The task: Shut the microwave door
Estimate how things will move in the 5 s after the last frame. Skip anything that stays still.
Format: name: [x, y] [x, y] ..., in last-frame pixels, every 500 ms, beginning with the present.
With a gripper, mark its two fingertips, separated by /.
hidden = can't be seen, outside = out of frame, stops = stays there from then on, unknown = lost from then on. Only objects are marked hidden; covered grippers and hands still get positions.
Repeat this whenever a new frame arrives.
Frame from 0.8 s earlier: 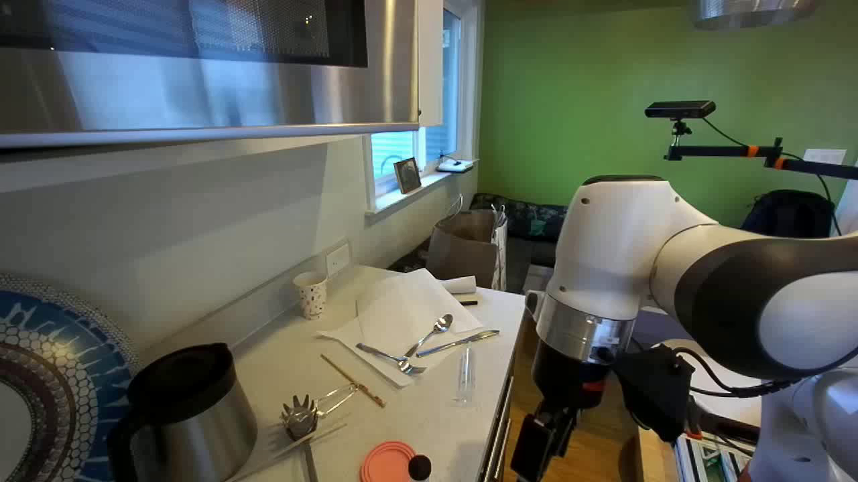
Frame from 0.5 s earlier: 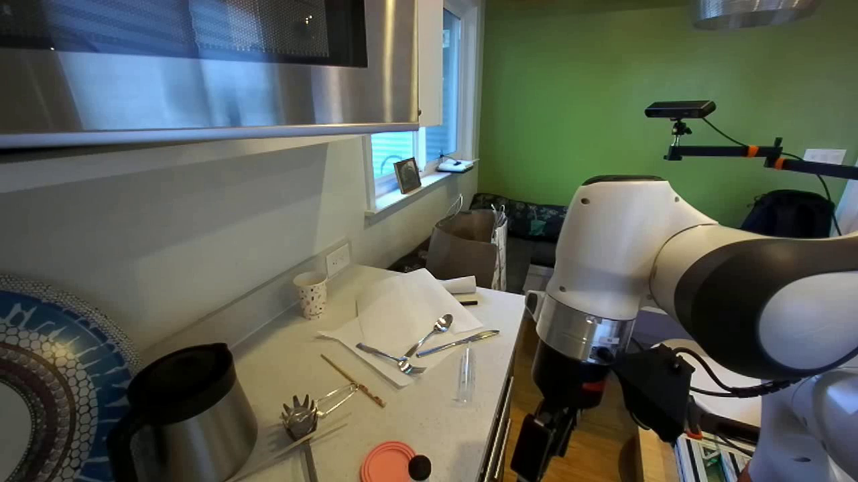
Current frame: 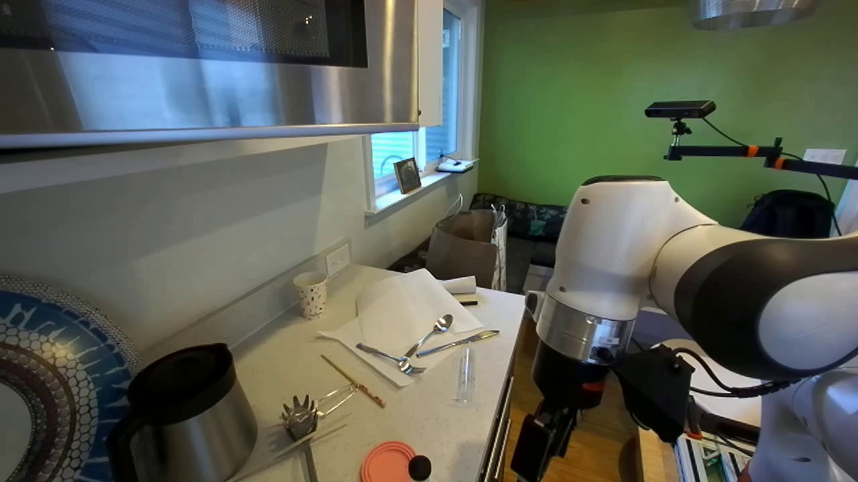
stainless steel microwave door: [208, 67] [208, 67] [208, 67] [208, 67] [208, 67] [208, 67] [208, 67] [208, 67] [206, 67] [198, 67] [186, 67]
gripper: [553, 451]/outside [536, 427]/[514, 479] [516, 371]/[511, 444] [500, 257]/[500, 335] [496, 175]/[496, 246] [484, 127]/[478, 184] [444, 19]/[429, 27] [411, 17]/[411, 17] [395, 20]/[395, 20] [386, 35]/[385, 35] [355, 55]/[355, 55]

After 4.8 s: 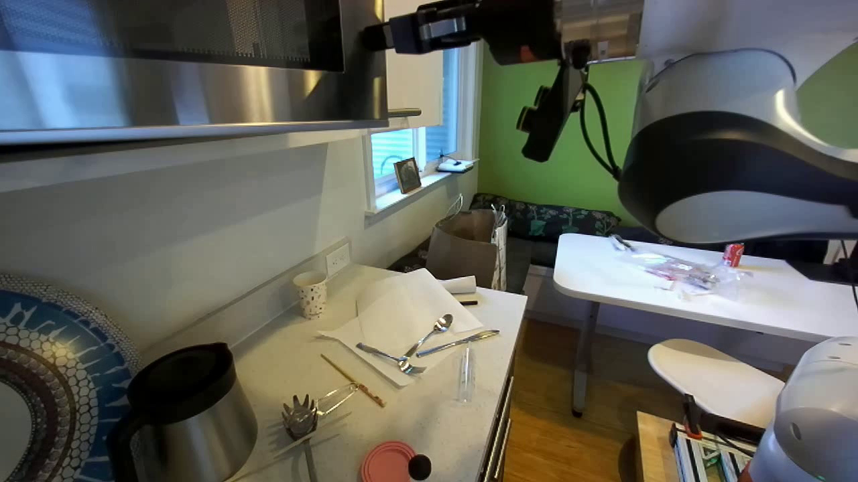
stainless steel microwave door: [192, 67] [177, 66] [164, 65] [154, 64] [149, 64] [147, 64] stops
gripper: [367, 42]/[367, 42] [344, 72]/[344, 72] [317, 72]/[317, 73] [295, 53]/[295, 53] [281, 51]/[281, 51] [281, 50]/[280, 50] [281, 50]/[281, 50] [278, 45]/[277, 45] [278, 45]/[277, 45] [279, 66]/[278, 66] [347, 122]/[347, 122]

